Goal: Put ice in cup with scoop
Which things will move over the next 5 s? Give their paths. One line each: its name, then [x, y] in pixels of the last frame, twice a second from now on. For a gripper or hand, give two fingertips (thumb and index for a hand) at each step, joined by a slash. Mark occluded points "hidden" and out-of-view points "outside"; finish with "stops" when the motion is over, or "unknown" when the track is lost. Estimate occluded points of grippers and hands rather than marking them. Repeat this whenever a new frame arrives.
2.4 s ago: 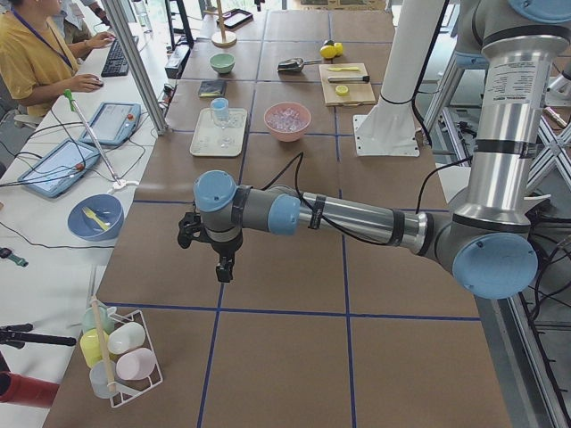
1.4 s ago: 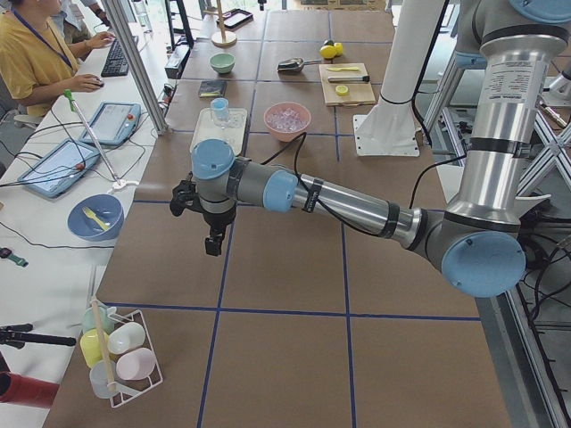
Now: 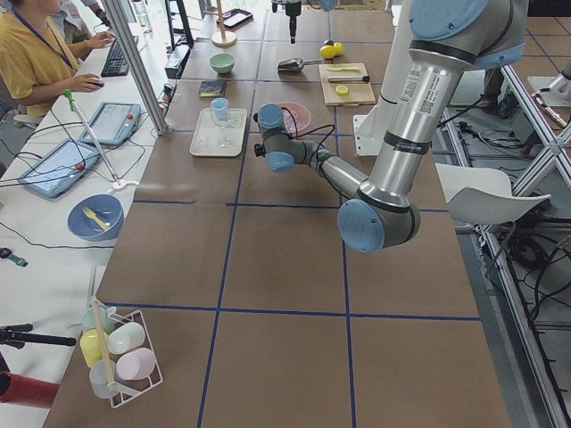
metal ice scoop: [295, 65] [295, 65] [295, 65] [295, 65] [295, 63] [294, 62] [293, 59] [292, 61] [292, 69] [293, 76] [294, 81]
hand (second person) on the right: [107, 43]/[114, 38] [107, 43]/[114, 38] [107, 43]/[114, 38] [107, 43]/[114, 38] [106, 42]/[114, 37] [105, 41]/[113, 37] [95, 50]/[102, 46] outside outside outside outside
robot's left gripper: [264, 155]/[285, 148] [266, 149]/[287, 143] [267, 148]/[287, 142] [267, 147]/[287, 141] [267, 147]/[287, 141] [268, 148]/[289, 143] [278, 148]/[298, 144] [276, 147]/[296, 146] stops
robot's right gripper: [296, 44]/[296, 37] [305, 60]/[307, 52] [310, 64]/[312, 56] [314, 68]/[316, 59] [315, 70]/[316, 63] [313, 66]/[314, 64] [313, 61]/[312, 59] [312, 60]/[311, 58] [312, 63]/[311, 61] [313, 68]/[310, 66] [313, 68]/[310, 66]

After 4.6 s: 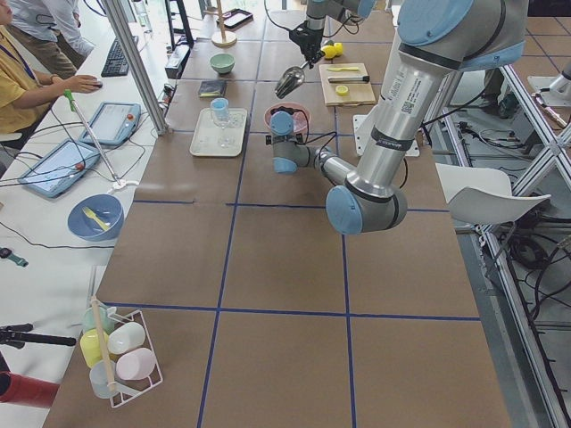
metal ice scoop: [293, 78] [295, 82] [296, 85] [296, 88] [295, 89] [294, 91] [293, 95] stops
hand (person in yellow shirt) on the left: [92, 78]/[102, 83] [91, 78]/[100, 82] [87, 75]/[95, 79] [84, 72]/[90, 76] [88, 75]/[97, 80] [90, 77]/[100, 82] stops
robot's right gripper: [313, 68]/[310, 66] [313, 69]/[310, 67] [313, 67]/[310, 65] [311, 66]/[307, 65] [309, 65]/[305, 63] [308, 70]/[304, 68] [306, 77]/[302, 76] [307, 78]/[303, 77] [307, 83]/[303, 82] [308, 84]/[304, 83] [308, 89]/[304, 88]

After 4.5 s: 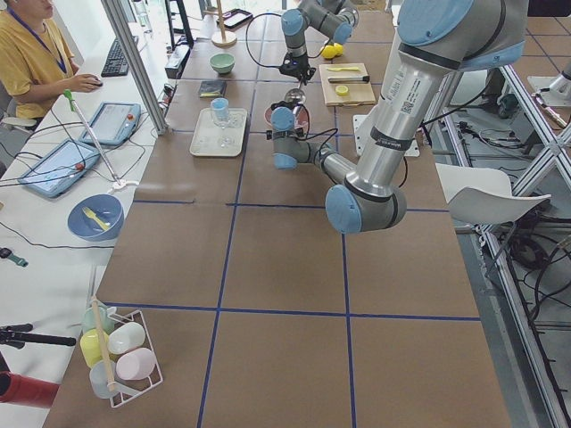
metal ice scoop: [294, 96] [293, 97] [292, 98] [289, 97] [285, 94] [280, 92] [271, 85] [253, 78] [237, 78] stops
robot's right gripper: [308, 84]/[304, 83] [308, 89]/[304, 88] [307, 91]/[303, 90] [305, 91]/[301, 91] [305, 91]/[301, 90] [304, 91]/[300, 90] [294, 79]/[291, 78] [275, 73]/[273, 71] [262, 73]/[260, 71] [262, 68]/[260, 66] [263, 64]/[260, 62]

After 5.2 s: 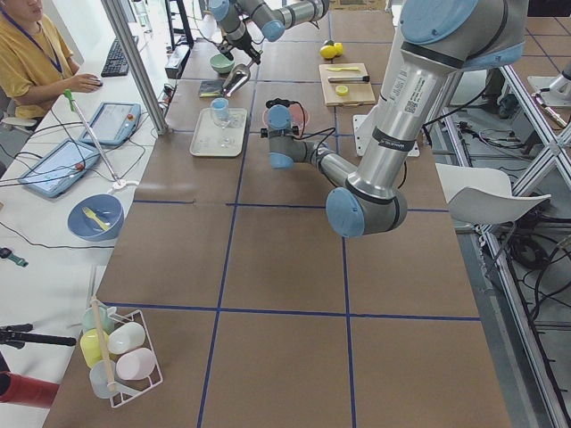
metal ice scoop: [238, 78] [239, 71] [240, 64] [250, 58] [264, 53] [277, 48] [281, 56] [282, 62] stops
hand (person in yellow shirt) on the left: [92, 78]/[102, 83] [92, 78]/[102, 83] [92, 78]/[102, 83] [90, 76]/[99, 81] [87, 74]/[94, 78] [84, 71]/[90, 76] [73, 48]/[80, 53] [60, 28]/[65, 30] [47, 12]/[51, 10] [45, 11]/[48, 8] [44, 10]/[46, 6]
robot's left gripper: [269, 136]/[290, 135] [269, 136]/[290, 135] [267, 136]/[288, 135] [264, 142]/[286, 141] [259, 154]/[281, 152] [245, 178]/[268, 174] [238, 202]/[262, 195] [238, 208]/[262, 200] [237, 206]/[261, 199] [238, 205]/[262, 197] [240, 217]/[264, 207]
robot's right gripper: [262, 63]/[259, 61] [260, 61]/[257, 59] [263, 56]/[261, 54] [282, 46]/[281, 43] [296, 42]/[295, 39] [300, 52]/[300, 49] [302, 60]/[302, 58] [304, 68]/[304, 65] [304, 69]/[304, 67] [304, 70]/[304, 66] [302, 69]/[302, 60]

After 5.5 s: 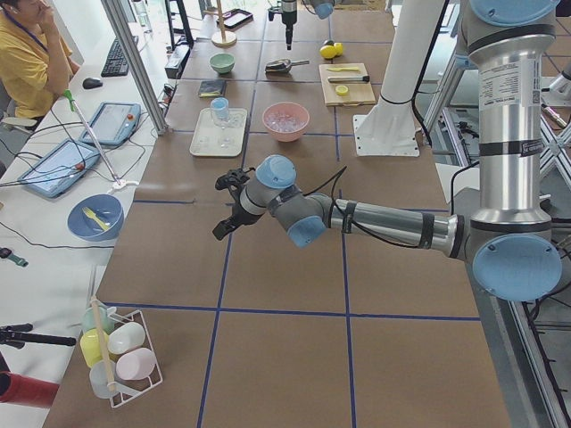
hand (person in yellow shirt) on the left: [42, 10]/[43, 4] [41, 11]/[42, 6] [53, 23]/[57, 22] [67, 35]/[75, 40] [57, 28]/[63, 29] [45, 18]/[49, 14] [39, 13]/[40, 5] [42, 13]/[44, 5] [46, 13]/[47, 5] [47, 14]/[49, 6] [51, 17]/[53, 9]
robot's left gripper: [220, 237]/[243, 224] [217, 256]/[237, 235] [235, 273]/[246, 244] [241, 284]/[250, 255] [246, 289]/[252, 258] [254, 294]/[258, 263] [253, 297]/[258, 266] [247, 311]/[254, 279] stops
robot's right gripper: [292, 50]/[293, 42] [284, 33]/[284, 24] [279, 26]/[280, 18] [278, 26]/[278, 17] [281, 22]/[282, 14] [287, 22]/[290, 14] [290, 21]/[292, 14] [288, 21]/[291, 13] [287, 21]/[290, 14] [287, 22]/[290, 14] [288, 17]/[291, 9]

